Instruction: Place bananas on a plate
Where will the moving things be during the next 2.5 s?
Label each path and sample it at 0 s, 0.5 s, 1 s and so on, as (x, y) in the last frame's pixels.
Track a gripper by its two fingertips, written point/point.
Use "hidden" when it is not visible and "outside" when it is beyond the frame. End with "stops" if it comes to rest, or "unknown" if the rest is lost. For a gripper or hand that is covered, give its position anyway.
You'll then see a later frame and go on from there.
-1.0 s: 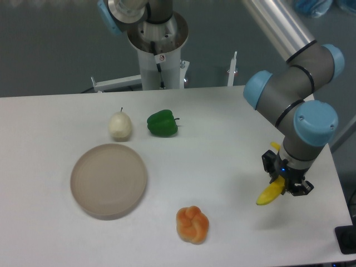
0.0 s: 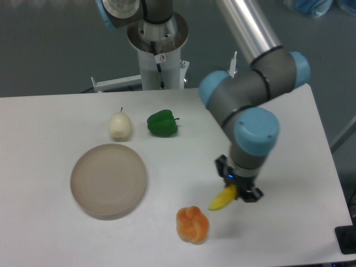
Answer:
yellow banana: (234, 184) (177, 181) (127, 182) (120, 182) stops
gripper: (237, 192)/(237, 192) (175, 187)/(175, 187) (126, 189)/(126, 189) (118, 186)/(115, 183) (125, 196)/(107, 179) (139, 199)/(115, 181)

